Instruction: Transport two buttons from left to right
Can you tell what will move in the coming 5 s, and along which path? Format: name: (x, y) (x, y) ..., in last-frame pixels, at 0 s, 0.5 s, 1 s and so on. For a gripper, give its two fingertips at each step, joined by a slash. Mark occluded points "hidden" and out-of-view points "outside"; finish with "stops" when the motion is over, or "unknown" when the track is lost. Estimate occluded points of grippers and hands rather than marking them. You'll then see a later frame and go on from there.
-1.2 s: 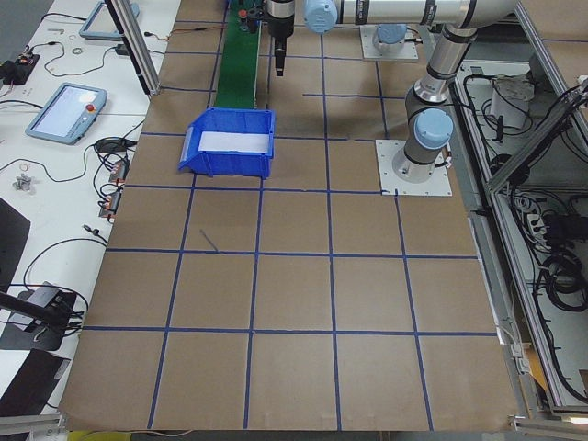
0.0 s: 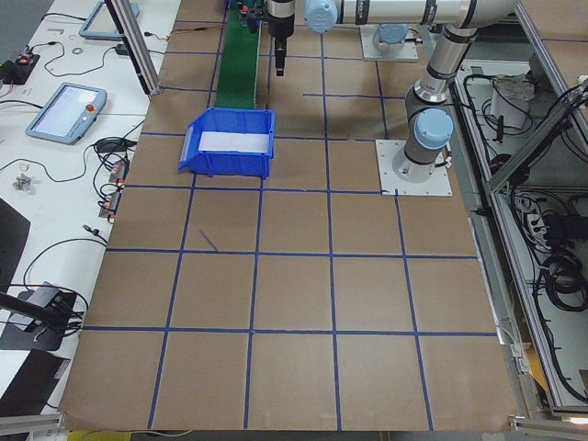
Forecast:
robot's right gripper: (242, 11)/(244, 1) (244, 18)/(246, 7) (244, 18)/(245, 8) (244, 15)/(245, 11) outside outside outside outside outside outside outside

